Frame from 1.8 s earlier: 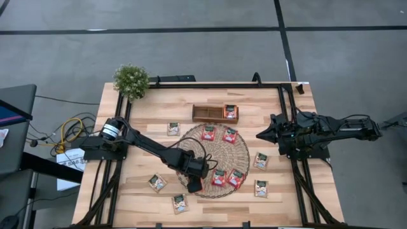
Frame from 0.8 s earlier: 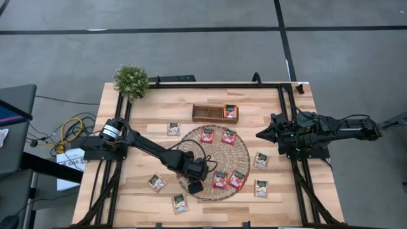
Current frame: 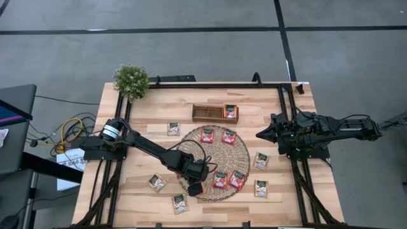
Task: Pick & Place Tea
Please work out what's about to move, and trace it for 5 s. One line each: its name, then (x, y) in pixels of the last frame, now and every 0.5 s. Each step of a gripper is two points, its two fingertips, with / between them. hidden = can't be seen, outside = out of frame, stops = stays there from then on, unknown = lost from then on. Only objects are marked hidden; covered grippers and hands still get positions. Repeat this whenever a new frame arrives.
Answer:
orange tea packet: (198, 187) hidden hidden hidden hidden hidden hidden (216, 164) (216, 163) (212, 164) (210, 165)
robot's left gripper: (198, 180)/(198, 180) (199, 179)/(199, 179) (202, 177)/(202, 177) (203, 176)/(203, 176) (204, 175)/(204, 175) (207, 173)/(207, 173) (215, 167)/(215, 167) (219, 162)/(219, 162) (219, 160)/(219, 160) (219, 159)/(219, 159) (205, 157)/(205, 157)
robot's right gripper: (255, 136)/(255, 136) (255, 136)/(255, 136) (255, 136)/(255, 136) (255, 136)/(255, 136) (256, 138)/(256, 138) (254, 142)/(254, 142) (238, 154)/(237, 150) (229, 158)/(227, 152) (225, 159)/(223, 153) (226, 161)/(224, 155) (226, 161)/(225, 156)

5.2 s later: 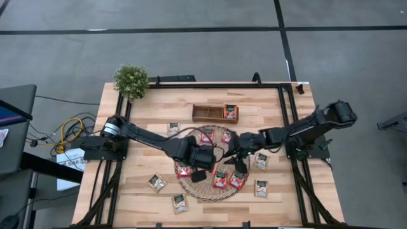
orange tea packet: (210, 165) (210, 165) (210, 165) (211, 164) (213, 163) (214, 162) hidden hidden hidden hidden (230, 113)
robot's left gripper: (198, 160)/(198, 160) (185, 158)/(185, 158) (172, 149)/(172, 149) (167, 146)/(167, 146) stops
robot's right gripper: (223, 163)/(223, 158) (218, 162)/(217, 157) (213, 160)/(214, 155) (215, 159)/(216, 155) (217, 158)/(217, 155) (216, 155)/(216, 155) (222, 122)/(222, 122) (232, 107)/(232, 107) stops

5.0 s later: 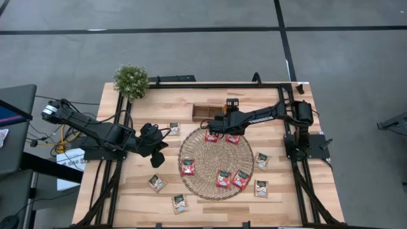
robot's right gripper: (232, 108)/(232, 108) (232, 108)/(232, 108) (231, 109)/(231, 109) (231, 109)/(231, 108) (231, 107)/(230, 101) (236, 109)/(237, 103) (243, 137)/(245, 130) (239, 140)/(242, 133) (237, 138)/(240, 132) stops

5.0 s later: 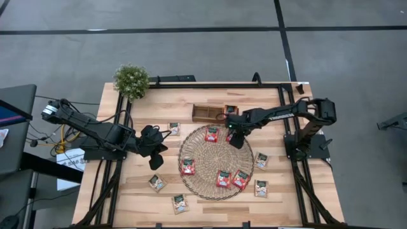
red tea packet: (233, 136) (233, 136) (236, 135) (238, 135) hidden (216, 109) (216, 111) (216, 110) hidden hidden (216, 110)
robot's right gripper: (236, 137)/(239, 131) (236, 139)/(238, 133) (238, 137)/(239, 135) (239, 134)/(239, 134) (223, 107)/(223, 106) (218, 103)/(218, 103) (218, 109)/(218, 109) (219, 108)/(219, 107) (219, 108)/(219, 104) (222, 114)/(222, 108) (215, 142)/(215, 137)

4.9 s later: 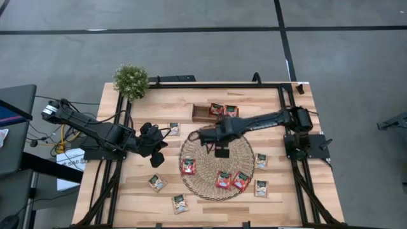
red tea packet: hidden hidden hidden (214, 135) hidden hidden hidden hidden (216, 143) stops
robot's right gripper: (219, 139)/(220, 133) (213, 142)/(213, 137) (212, 138)/(213, 132) (213, 136)/(214, 131) (214, 137)/(214, 132) (214, 136)/(214, 134) (213, 145)/(214, 142) (214, 148)/(214, 145) (217, 142)/(217, 135) (221, 143)/(221, 138) (219, 139)/(219, 139)

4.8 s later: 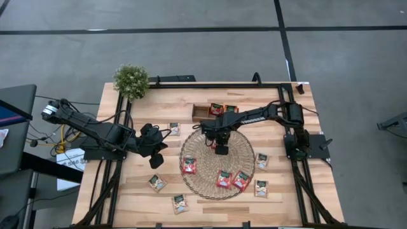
red tea packet: (218, 142) hidden hidden hidden hidden hidden hidden hidden (216, 111) stops
robot's right gripper: (221, 141)/(221, 139) (218, 129)/(218, 129) (215, 104)/(215, 104) (219, 104)/(219, 104) (220, 105)/(220, 105) (219, 105)/(219, 105) (218, 106)/(218, 104) (220, 102)/(219, 96) (240, 131)/(240, 125) (245, 157)/(246, 151) (245, 171)/(247, 164)

